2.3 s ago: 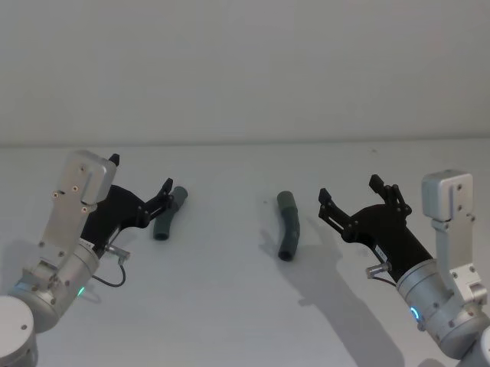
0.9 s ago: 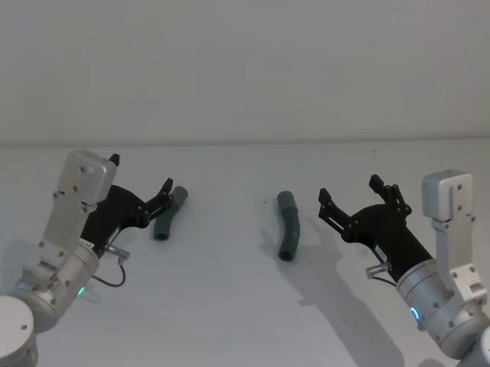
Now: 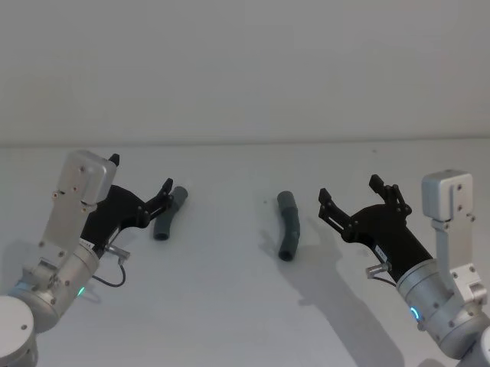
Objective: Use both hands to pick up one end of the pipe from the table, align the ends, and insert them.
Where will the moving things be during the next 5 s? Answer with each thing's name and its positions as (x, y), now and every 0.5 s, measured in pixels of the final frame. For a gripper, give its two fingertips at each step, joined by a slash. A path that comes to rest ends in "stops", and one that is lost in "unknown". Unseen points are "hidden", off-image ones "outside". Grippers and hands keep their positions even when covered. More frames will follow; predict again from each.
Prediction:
robot's left gripper: (119, 157)/(169, 181) (120, 155)/(169, 180) (123, 157)/(170, 181) (122, 170)/(167, 190) (129, 179)/(172, 198) (136, 187)/(177, 206) (148, 187)/(187, 207) (150, 192)/(188, 213) (149, 196)/(187, 215) (151, 198)/(185, 216) (152, 199)/(183, 215)

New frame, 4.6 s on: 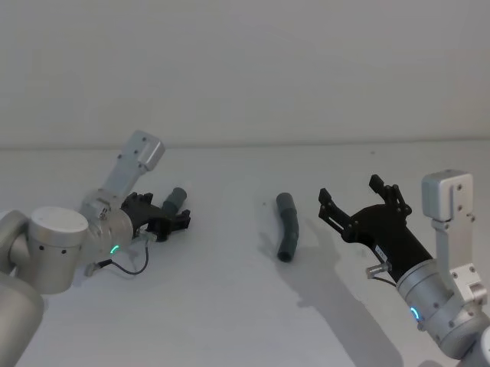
robot's left gripper: (151, 199)/(185, 216) (152, 200)/(183, 215) (154, 201)/(181, 215) (155, 202)/(179, 214) (157, 204)/(177, 214) stops
robot's right gripper: (322, 192)/(372, 177) (321, 192)/(370, 177) (303, 192)/(351, 179) (277, 200)/(323, 188) (255, 213)/(298, 201) (256, 214)/(299, 199) (263, 220)/(305, 204) (266, 226)/(307, 211) (272, 222)/(300, 213) (281, 219)/(292, 216) (281, 219)/(292, 216)

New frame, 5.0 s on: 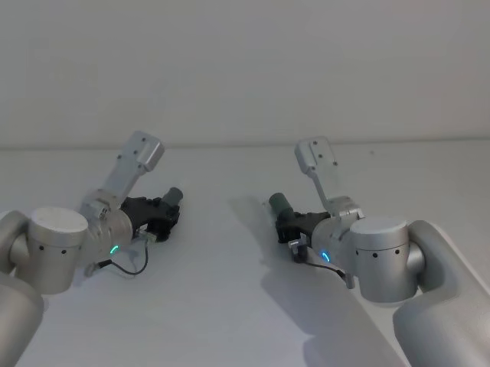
grey hose with white connector: (167, 213) (176, 205) (192, 185) (208, 168) (217, 165) (219, 169) (219, 172) (221, 175) (222, 180) stops
grey corrugated hose: (292, 226) (296, 219) (309, 197) (322, 187) (329, 180) (320, 176) (309, 179) (308, 183) (305, 184) (300, 184) (297, 183)
robot's left gripper: (161, 205)/(174, 212) (175, 196)/(187, 204) (195, 172)/(206, 182) (213, 155)/(221, 169) (222, 154)/(227, 171) (225, 159)/(227, 177) (228, 161)/(229, 179) (231, 165)/(231, 184) (232, 171)/(233, 189) stops
robot's right gripper: (281, 219)/(292, 216) (285, 213)/(296, 209) (301, 195)/(311, 188) (318, 188)/(326, 178) (328, 183)/(334, 172) (316, 180)/(321, 167) (307, 186)/(310, 172) (306, 189)/(309, 175) (303, 190)/(305, 176) (297, 188)/(300, 174) (295, 190)/(297, 176)

